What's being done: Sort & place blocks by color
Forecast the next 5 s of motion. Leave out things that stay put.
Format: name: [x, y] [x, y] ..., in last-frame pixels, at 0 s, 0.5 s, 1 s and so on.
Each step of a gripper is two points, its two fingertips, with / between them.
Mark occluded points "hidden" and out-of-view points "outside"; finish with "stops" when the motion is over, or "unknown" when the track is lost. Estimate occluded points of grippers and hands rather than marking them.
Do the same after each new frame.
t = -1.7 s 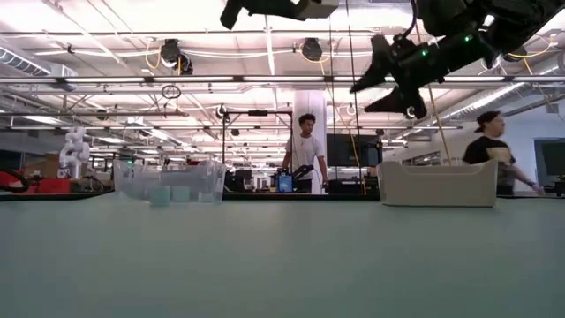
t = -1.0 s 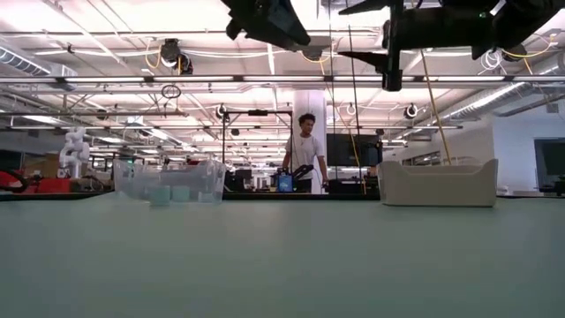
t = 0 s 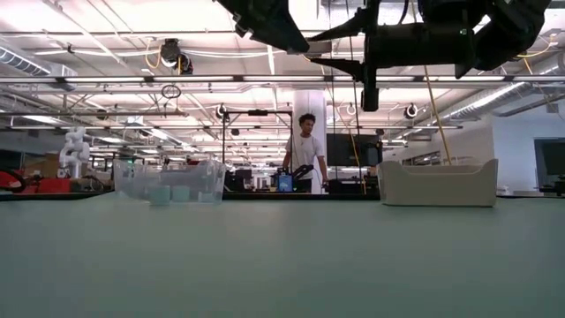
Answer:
grey rectangular block: [313, 47] [313, 47] hidden hidden [396, 34] [532, 14] hidden hidden hidden hidden hidden
robot's left gripper: [301, 51]/[306, 50] [299, 52]/[309, 49] [245, 91]/[267, 81] [220, 105]/[240, 100] [219, 105]/[240, 99] [219, 103]/[240, 97] [219, 103]/[240, 97] [219, 103]/[240, 97] [222, 87]/[240, 79] [198, 45]/[211, 32] [180, 38]/[193, 25]
robot's right gripper: [310, 45]/[310, 63] [311, 47]/[311, 52] [322, 22]/[322, 27] outside [356, 19]/[356, 25] outside/[524, 7] outside outside outside [437, 69]/[435, 85] [386, 82]/[391, 91]

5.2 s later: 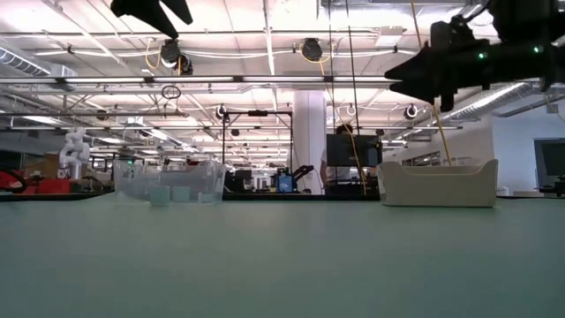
robot's left gripper: [180, 39]/[193, 25] [180, 39]/[193, 25] [181, 38]/[194, 24] [181, 38]/[193, 25] [182, 37]/[193, 25] [183, 37]/[192, 26] [184, 47]/[190, 41] [150, 96]/[156, 86] [155, 106]/[159, 92] stops
robot's right gripper: [385, 74]/[390, 85] [401, 101]/[408, 111] [401, 104]/[408, 114] [416, 66]/[421, 80] [449, 30]/[451, 46] [460, 22]/[461, 39] stops

